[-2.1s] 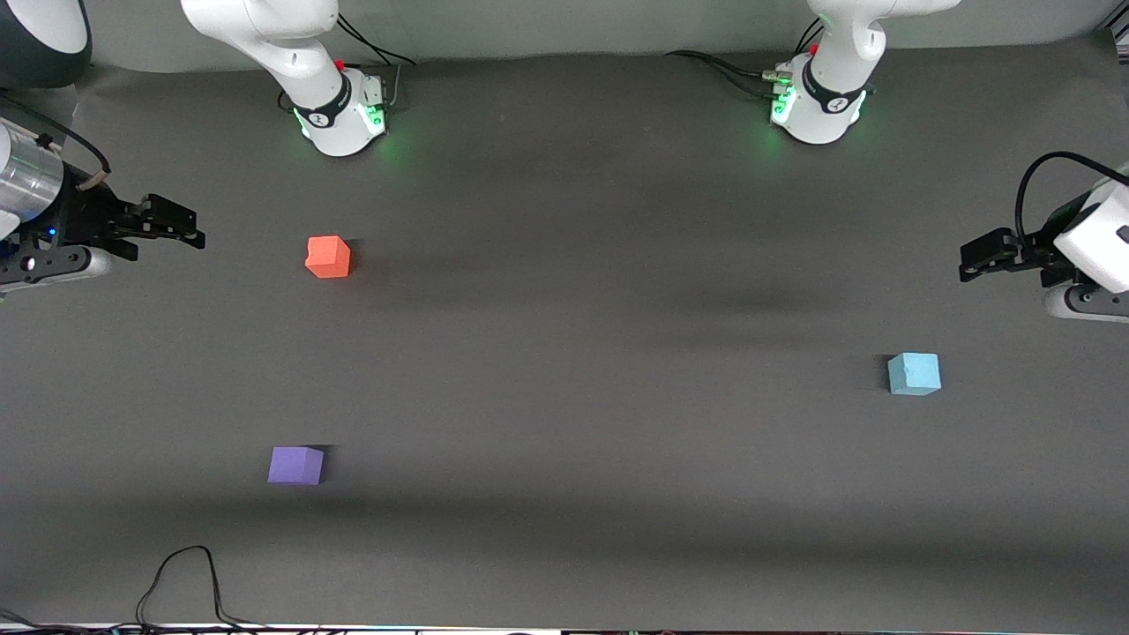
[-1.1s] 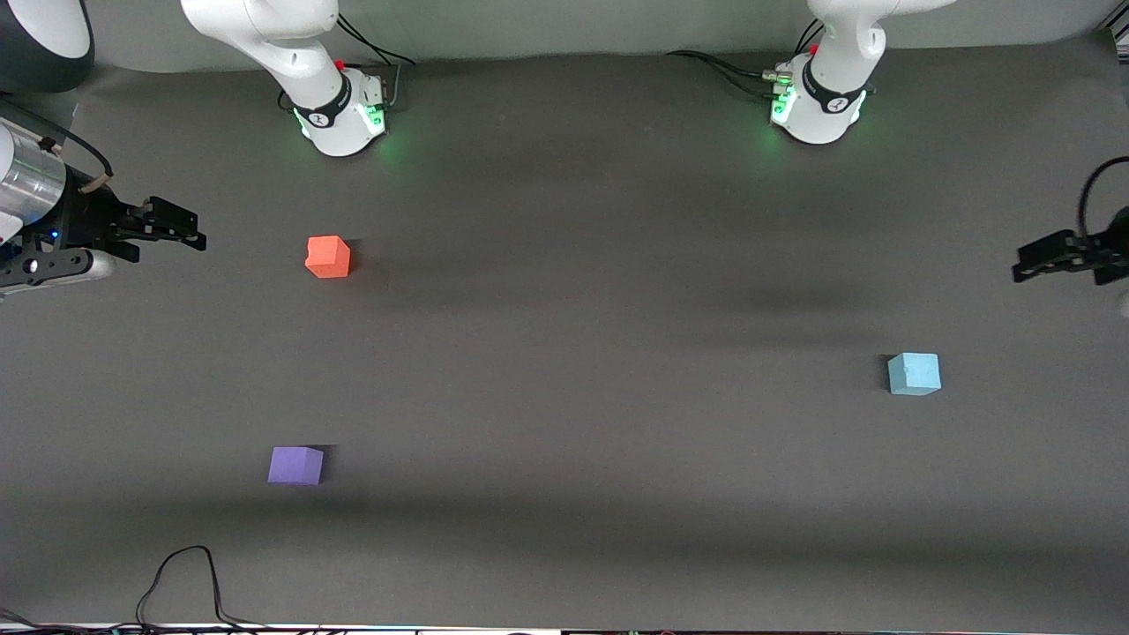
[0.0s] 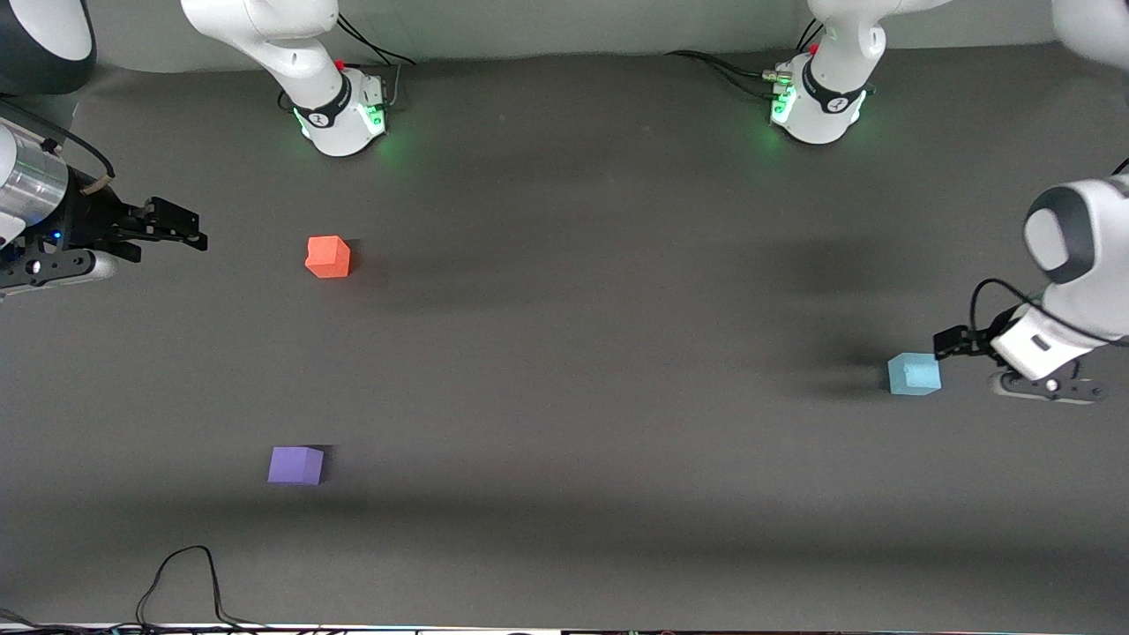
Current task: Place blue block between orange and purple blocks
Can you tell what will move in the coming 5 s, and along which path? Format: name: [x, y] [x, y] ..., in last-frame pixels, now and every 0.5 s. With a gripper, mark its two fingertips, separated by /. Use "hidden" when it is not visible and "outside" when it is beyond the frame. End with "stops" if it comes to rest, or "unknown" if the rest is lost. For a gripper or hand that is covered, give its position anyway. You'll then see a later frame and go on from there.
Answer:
light blue block: [914, 374] [914, 374] [914, 374] [914, 375] [922, 380] [961, 372] hidden hidden hidden [534, 312] hidden
robot's left gripper: [942, 354]/[999, 360] [907, 376]/[959, 381] [891, 378]/[941, 384] [892, 376]/[931, 381] [907, 384]/[935, 387] [927, 376]/[961, 376] [724, 351]/[757, 345] [554, 321]/[584, 317] [521, 311]/[546, 308] [517, 318]/[552, 313] [525, 330]/[575, 320]

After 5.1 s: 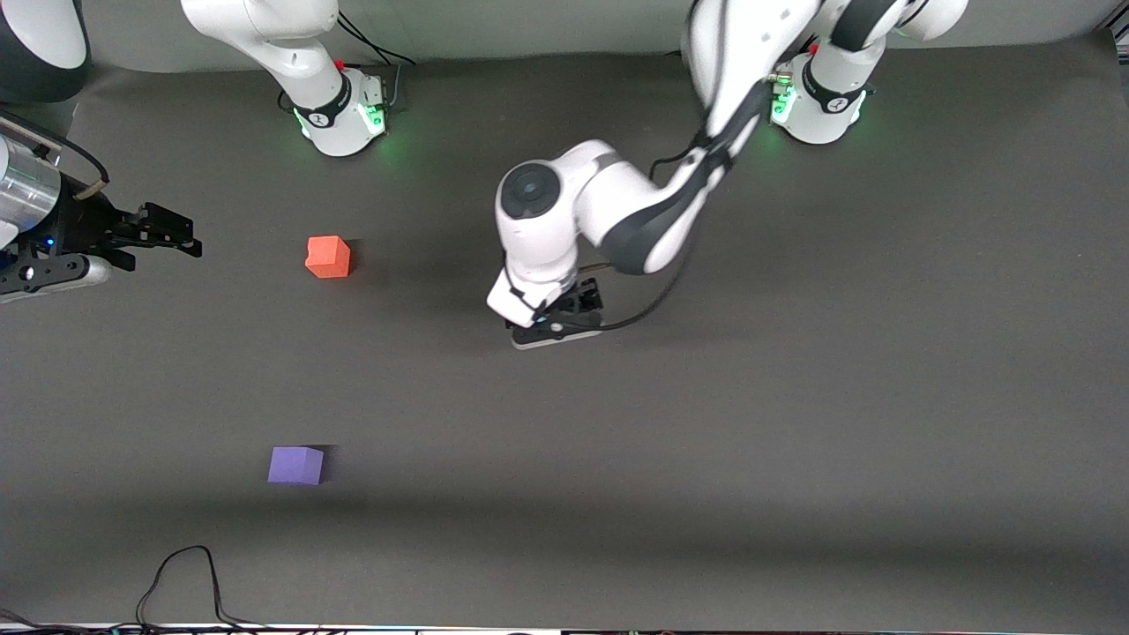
robot's left gripper: [529, 328]/[581, 317] [690, 327]/[754, 314] [890, 310]/[956, 303] [956, 296]/[1025, 293] [961, 284]/[1033, 283] [956, 282]/[1029, 282] stops
robot's right gripper: [137, 264]/[198, 251] [134, 264]/[195, 252] [134, 264]/[195, 252] [134, 264]/[195, 252] [134, 264]/[195, 252] [134, 264]/[195, 252] [186, 259]/[246, 248] [425, 240]/[484, 233] [503, 286]/[554, 280] [514, 310]/[560, 304] [513, 319]/[557, 313]

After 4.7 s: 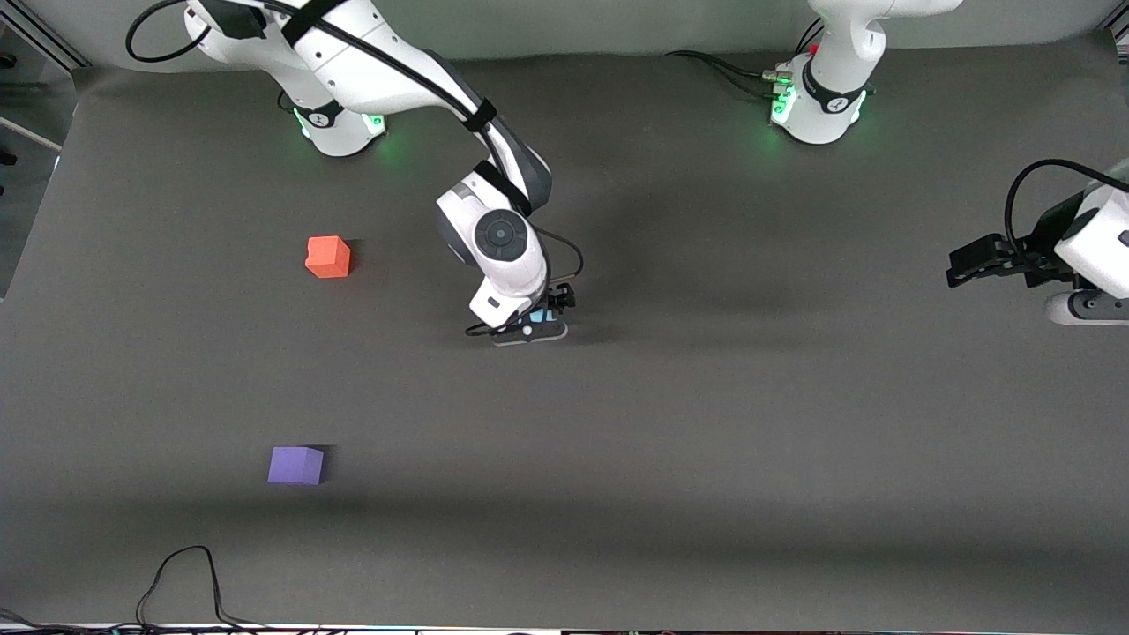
light blue block: [534, 312] [530, 305] [526, 298] [519, 290] [439, 274] [360, 257] [226, 280] [216, 304] [259, 326] [288, 342] [300, 355]
robot's right gripper: [513, 315]/[558, 309] [516, 320]/[553, 316] [520, 322]/[546, 319] [506, 290]/[537, 287] [461, 261]/[496, 257] [339, 257]/[377, 254] [202, 292]/[236, 288] [192, 313]/[221, 311] [250, 330]/[278, 328] [283, 351]/[308, 348] [289, 362]/[313, 360]

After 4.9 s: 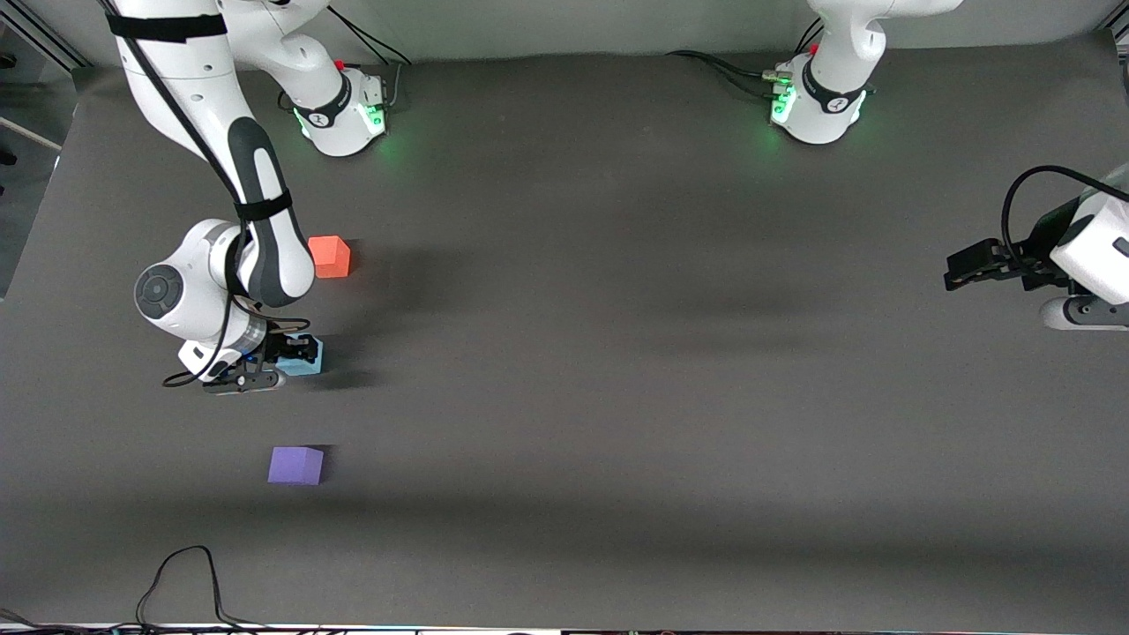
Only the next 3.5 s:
robot's right gripper: [286, 361]/[311, 358] [298, 366]/[322, 363] [297, 365]/[338, 360] [294, 371]/[336, 363] [231, 359]/[277, 343] [183, 347]/[236, 326] [189, 294]/[249, 273] [160, 280]/[220, 263]

